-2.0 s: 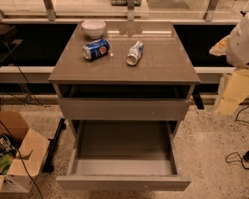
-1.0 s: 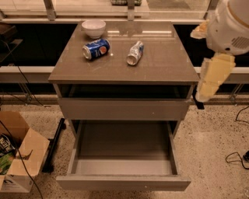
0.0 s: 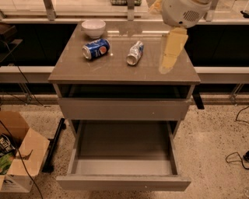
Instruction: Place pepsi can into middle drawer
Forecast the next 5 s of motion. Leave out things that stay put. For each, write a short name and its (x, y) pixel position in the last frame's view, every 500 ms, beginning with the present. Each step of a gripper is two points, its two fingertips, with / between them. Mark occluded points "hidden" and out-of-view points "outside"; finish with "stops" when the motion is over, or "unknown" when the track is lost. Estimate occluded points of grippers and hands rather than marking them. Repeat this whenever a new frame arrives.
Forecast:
robot gripper with yellow fingers: (163, 72)/(149, 11) (157, 73)/(141, 17) (140, 75)/(120, 29) (126, 73)/(106, 30) (120, 70)/(100, 29) (117, 68)/(99, 28) (114, 66)/(98, 26) (111, 61)/(93, 23) (108, 60)/(90, 23) (107, 62)/(89, 26) (107, 65)/(90, 31)

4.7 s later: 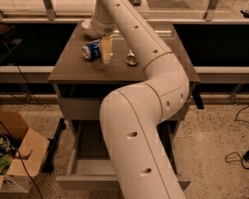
blue pepsi can: (96, 49) (96, 49) (96, 49) (95, 53) (95, 51) (96, 47) (96, 43) (105, 30) (109, 35) (109, 48) (109, 62)
robot gripper with yellow fingers: (107, 63)/(89, 28) (107, 65)/(90, 33) (106, 67)/(91, 38) (102, 62)/(93, 43) (102, 58)/(95, 43) (102, 55)/(96, 39) (103, 52)/(97, 35) (110, 42)/(108, 22) (114, 48)/(113, 27) (114, 61)/(114, 40) (114, 75)/(114, 54)

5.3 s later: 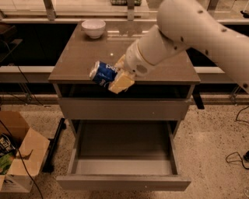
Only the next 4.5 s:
blue pepsi can: (110, 78) (113, 98) (121, 115) (124, 120) (124, 125) (125, 133) (127, 143) (127, 150) (128, 156) (130, 159)
robot gripper with yellow fingers: (112, 91)/(116, 69) (113, 111)/(119, 91) (118, 127)/(126, 109) (122, 132)/(129, 114) (122, 136)/(129, 120) (123, 144)/(129, 128) (126, 153)/(131, 139) (127, 160)/(131, 146) (128, 164)/(132, 152) (129, 167)/(133, 155)

